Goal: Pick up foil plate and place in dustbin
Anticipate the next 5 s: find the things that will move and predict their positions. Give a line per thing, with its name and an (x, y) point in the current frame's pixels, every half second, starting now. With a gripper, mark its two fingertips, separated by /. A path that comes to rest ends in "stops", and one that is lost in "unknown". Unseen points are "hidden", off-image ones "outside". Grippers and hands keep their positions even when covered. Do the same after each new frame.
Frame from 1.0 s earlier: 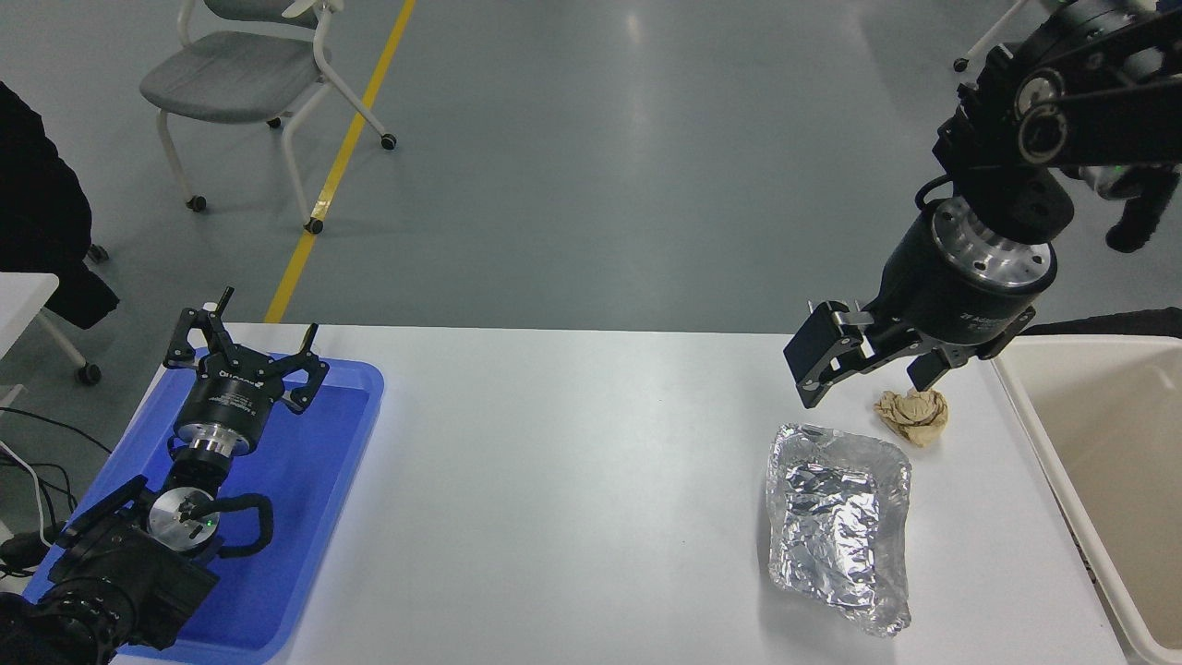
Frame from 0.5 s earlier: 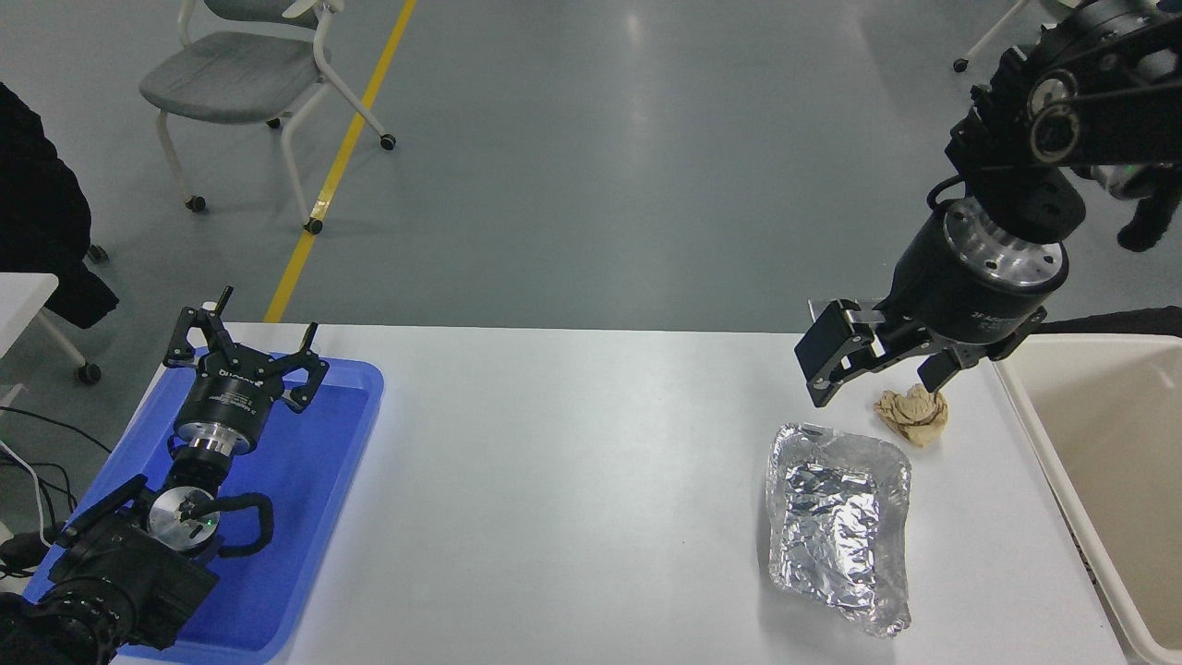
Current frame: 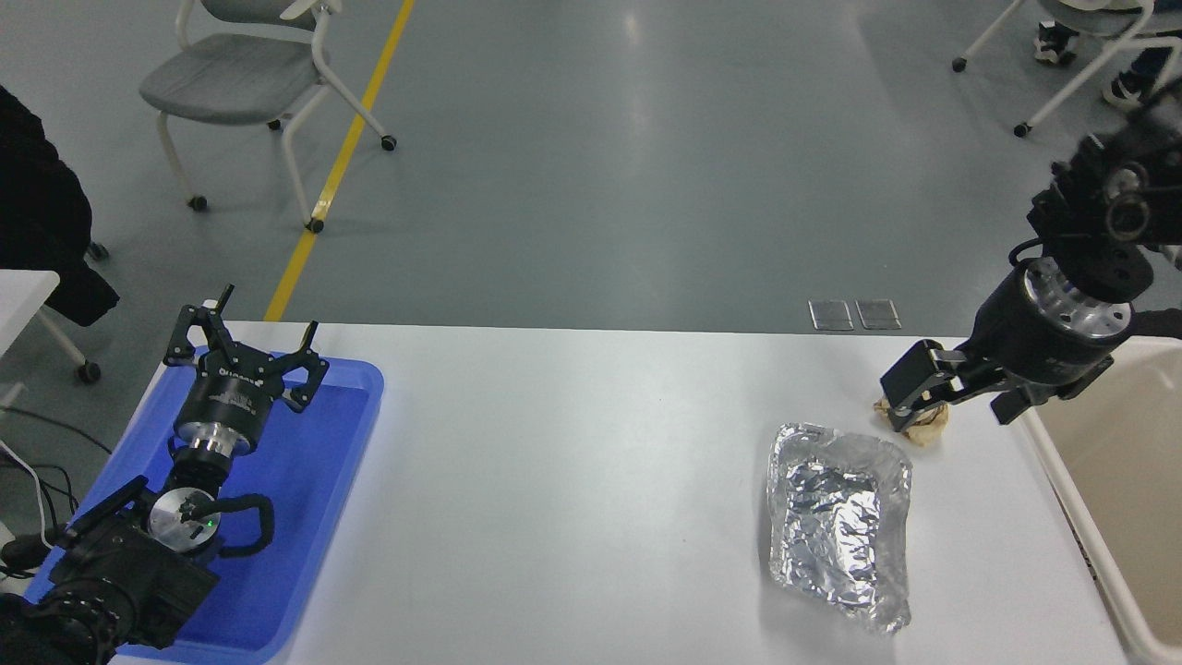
silver foil plate: (839, 526) (839, 526) (839, 526) (839, 526) (851, 527) (874, 494) (958, 360) (1012, 336) (1175, 314) (1175, 420) (1142, 490)
robot's right gripper: (906, 425)/(1002, 418) (931, 485)/(1016, 487) (879, 514)/(955, 523) (890, 538)/(890, 538) (886, 535)/(886, 535) (921, 487)/(921, 487) (1009, 356)/(1009, 356) (1077, 316)/(1077, 316) outside outside outside

